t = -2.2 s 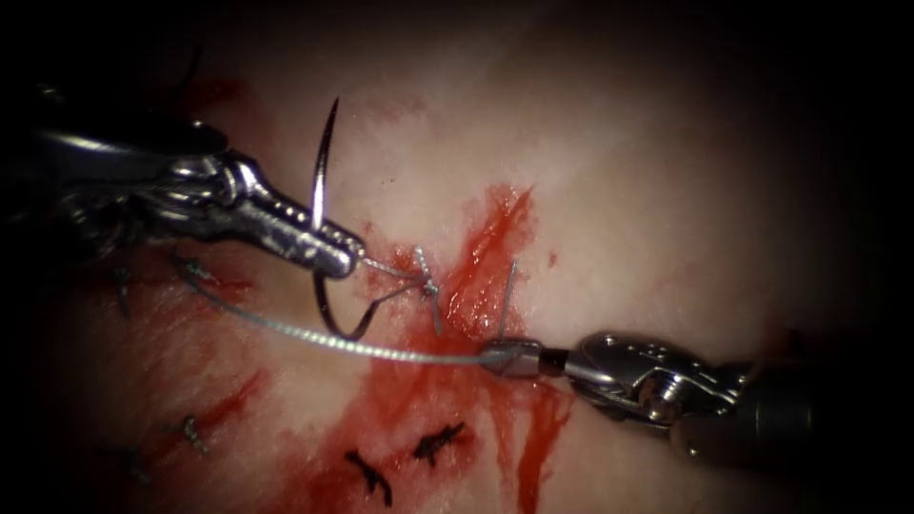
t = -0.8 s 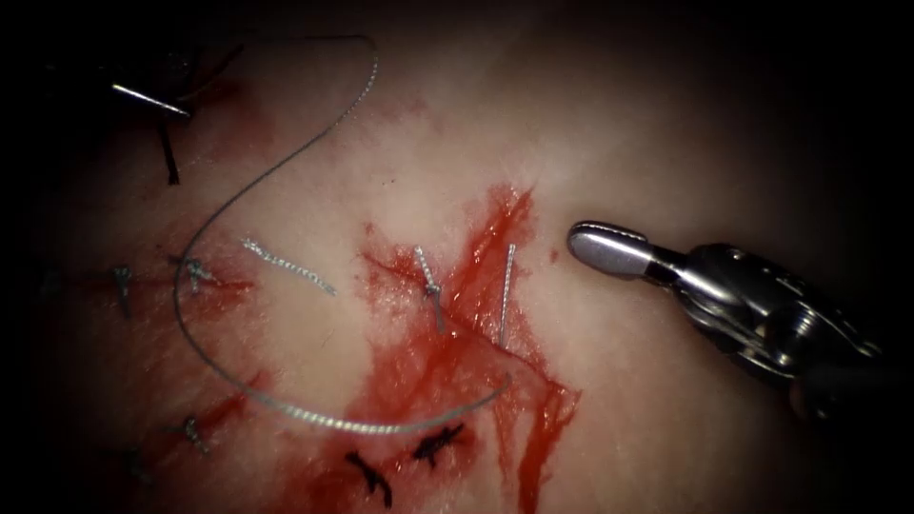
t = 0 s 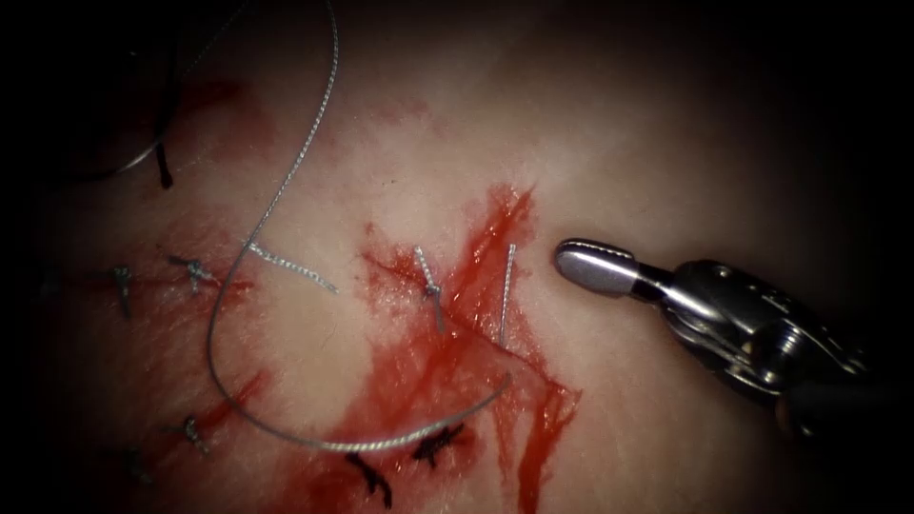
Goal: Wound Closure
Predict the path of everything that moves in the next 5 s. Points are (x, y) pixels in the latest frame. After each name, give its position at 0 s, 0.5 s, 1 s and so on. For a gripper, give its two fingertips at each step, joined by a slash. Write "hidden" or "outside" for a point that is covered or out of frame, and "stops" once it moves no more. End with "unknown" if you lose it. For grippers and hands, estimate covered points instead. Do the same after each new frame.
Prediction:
curved suture needle: (121, 148) (121, 148) (121, 148) (114, 156) (108, 164) (97, 190) hidden hidden hidden hidden hidden
long pale blue suture thread: (326, 271) (326, 271) (326, 271) (338, 280) (363, 289) (438, 292) (418, 273) (437, 264) (472, 258) (492, 269) (478, 285)
short pale thread scrap: (290, 266) (290, 266) (290, 266) (290, 266) (290, 266) (290, 266) (290, 266) hidden hidden (323, 266) hidden
left gripper: outside (348, 23)/(303, 156) (357, 13)/(284, 123) (340, 40)/(310, 91) (333, 59)/(331, 75) (390, 99)/(395, 115) (357, 162)/(361, 177) (349, 220)/(351, 235) (353, 276)/(355, 291) (379, 248)/(379, 265) (402, 233)/(401, 250)
right gripper: (556, 258)/(560, 247) (546, 263)/(550, 251) (544, 267)/(548, 256) (540, 274)/(545, 262) (534, 270)/(540, 257) (421, 318)/(424, 304) (334, 332)/(337, 314) (367, 275)/(372, 257) (425, 202)/(433, 186) (443, 231)/(448, 219) (394, 300)/(396, 286)

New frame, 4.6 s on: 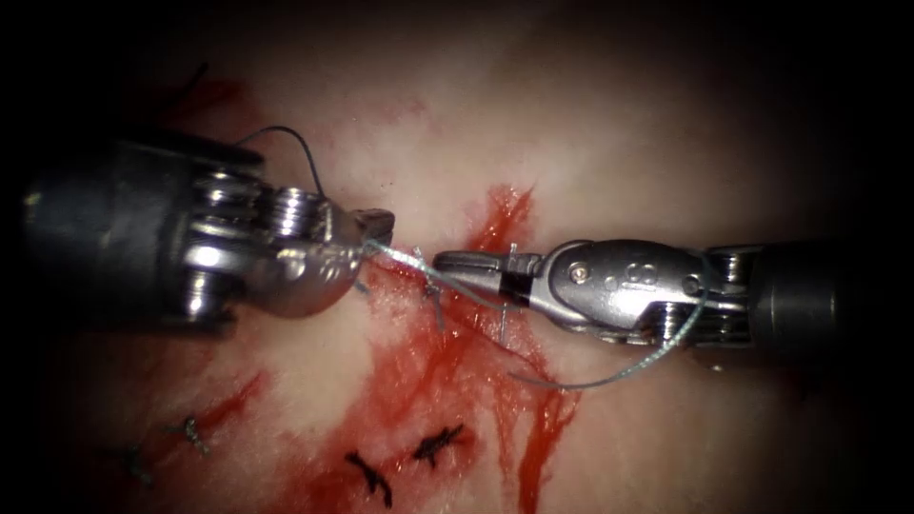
curved suture needle: hidden hidden hidden hidden (86, 253) (88, 251) (90, 249) (91, 248) (104, 193) (132, 166) (171, 157)
long pale blue suture thread: (491, 277) (475, 287) (466, 297) (463, 307) (460, 317) (456, 318) (453, 318) (446, 317) (464, 254) (474, 222) (479, 210)
left gripper: (391, 217)/(390, 236) (405, 237)/(404, 254) (418, 275)/(419, 291) (431, 325)/(434, 340) (444, 374)/(448, 390) (448, 375)/(451, 390) (452, 375)/(454, 391) (456, 376)/(457, 391) (429, 157)/(423, 170) (427, 55)/(418, 65) (441, 30)/(432, 39)
right gripper: (434, 267)/(437, 257) (384, 309)/(386, 293) (397, 312)/(400, 295) (452, 289)/(457, 275) (507, 266)/(514, 256) (496, 274)/(516, 260) (484, 283)/(518, 264) (476, 267)/(483, 260) (487, 275)/(495, 266) (502, 286)/(509, 275) (521, 299)/(524, 287)

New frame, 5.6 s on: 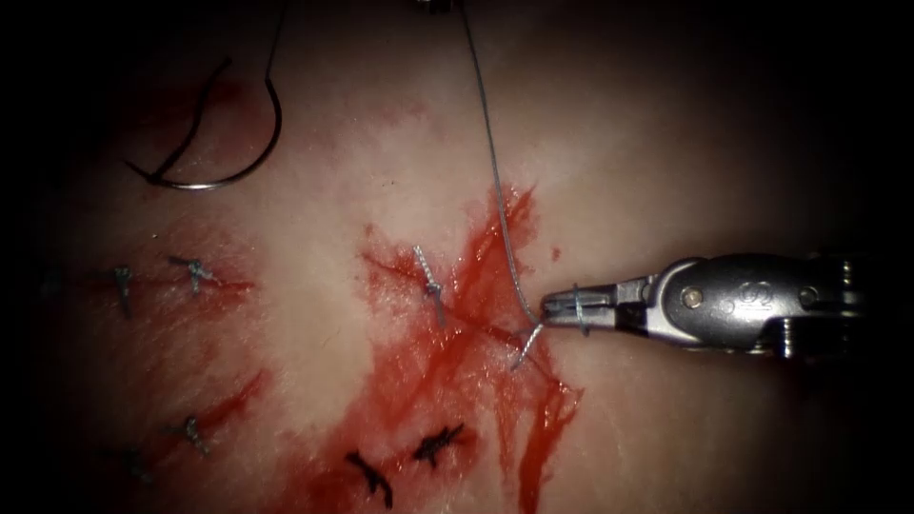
curved suture needle: (217, 146) (240, 156) (263, 166) (288, 172) (324, 163) (367, 110) (363, 116) (350, 84) (348, 64) (357, 52) (363, 49)
long pale blue suture thread: (486, 197) (463, 202) (441, 207) (435, 215) (497, 234) (508, 246) (503, 260) (494, 254) stops
black thread scrap: (193, 121) (228, 150) (263, 178) (293, 201) (303, 197) (333, 157) (333, 160) (328, 132) (323, 118) (318, 100) (316, 100)
left gripper: (458, 0)/(448, 7) (406, 3)/(396, 11) (353, 6)/(343, 15) (311, 9)/(301, 19) outside outside outside outside outside outside outside
right gripper: (543, 314)/(543, 301) (558, 322)/(557, 308) (572, 329)/(571, 316) (568, 360)/(566, 345) (486, 481)/(480, 465) (468, 512)/(463, 505) (497, 512)/(491, 512) (503, 512)/(498, 512) (480, 512)/(475, 512) (469, 512)/(465, 510) (461, 512)/(457, 512)

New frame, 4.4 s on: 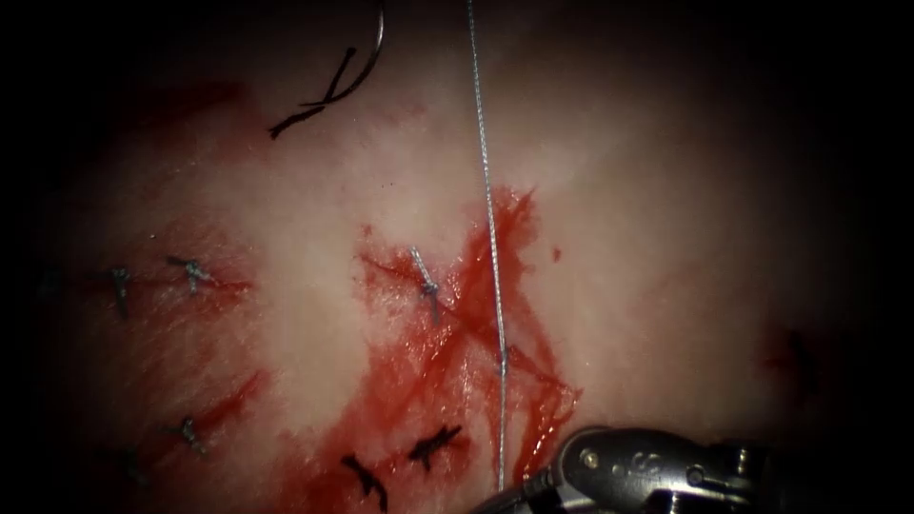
curved suture needle: (356, 53) (363, 49) (363, 49) (360, 60) (379, 123) (398, 186) (413, 193) (434, 135) (452, 101) (467, 96) (468, 98)
long pale blue suture thread: (493, 248) (488, 248) (488, 248) (483, 257) (476, 254) (470, 252) (473, 281) (479, 290) (480, 310) (504, 319) (498, 329)
black thread scrap: (318, 100) (316, 100) (316, 100) (337, 113) stops
left gripper: outside outside outside outside outside (413, 213)/(414, 230) (417, 302)/(419, 317) (424, 236)/(424, 250) (423, 179)/(423, 195) (483, 223)/(483, 241) (469, 241)/(468, 258)
right gripper: (471, 512)/(467, 510) (461, 512)/(457, 512) (461, 512)/(457, 512) (464, 503)/(464, 494) (467, 355)/(470, 345) (469, 208)/(476, 195) (490, 104)/(500, 90) (435, 243)/(440, 229) (444, 388)/(447, 374) (506, 417)/(509, 406) (500, 440)/(503, 429)

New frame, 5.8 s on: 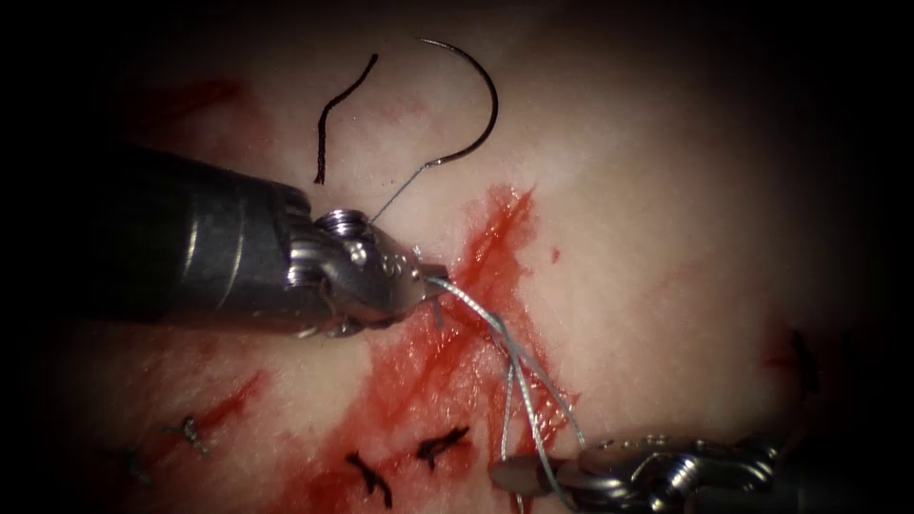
curved suture needle: (468, 101) (447, 124) (486, 218) (384, 300) (254, 461) (215, 457) (176, 452) (180, 449) (188, 443) (269, 447) (378, 388)
long pale blue suture thread: (488, 346) (426, 328) (411, 355) (374, 363) (377, 357) (365, 373) (352, 389) (357, 391) (386, 357) (383, 326) (417, 251)
left gripper: (447, 270)/(446, 287) (312, 388)/(312, 402) (209, 446)/(209, 461) (108, 460)/(111, 474) (113, 450)/(116, 464) outside outside outside outside (181, 213)/(179, 228) (401, 26)/(398, 43)
right gripper: (490, 475)/(494, 467) (521, 345)/(527, 334) (549, 286)/(555, 276) (558, 268)/(564, 258) (576, 247)/(581, 236) (570, 266)/(576, 255) (564, 285)/(571, 275) (577, 294)/(584, 284) (588, 290)/(634, 236) (623, 238)/(631, 224) (498, 281)/(503, 268)

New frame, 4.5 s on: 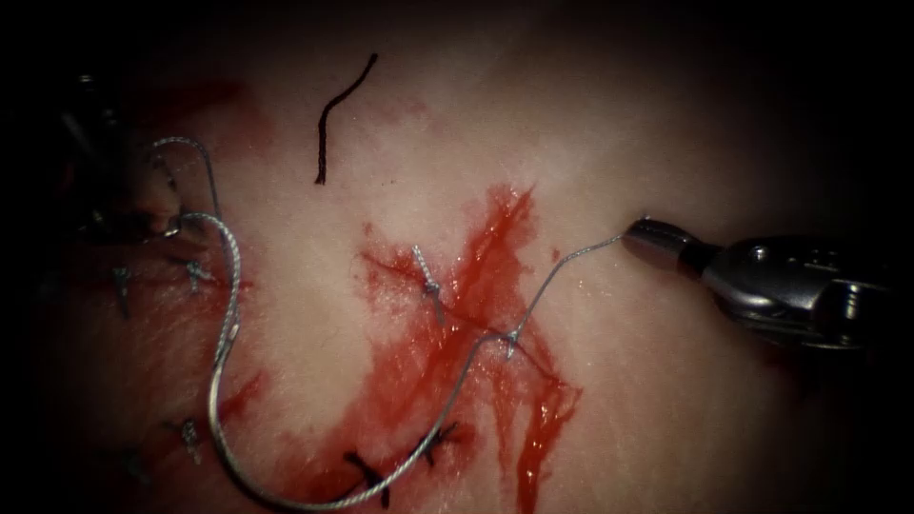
curved suture needle: (269, 447) (378, 388) (405, 390) (420, 384) (377, 340) (391, 317) (440, 380) (483, 430) (515, 426) (576, 439) (585, 445)
long pale blue suture thread: (383, 326) (417, 251) (417, 232) (418, 222) (374, 237) (388, 246) (430, 288) (472, 318) (510, 298) (521, 304) (516, 294)
left gripper: (181, 213)/(179, 228) (401, 26)/(398, 43) outside outside outside outside outside (418, 258)/(414, 273) (396, 345)/(394, 359) (436, 398)/(435, 413) (435, 404)/(434, 419)
right gripper: (623, 238)/(631, 224) (498, 281)/(503, 268) (456, 346)/(458, 333) (406, 411)/(407, 398) (347, 457)/(347, 444) (381, 453)/(381, 438) (365, 409)/(367, 393) (367, 340)/(370, 323) (430, 205)/(443, 187) (458, 210)/(506, 177) (433, 220)/(462, 198)

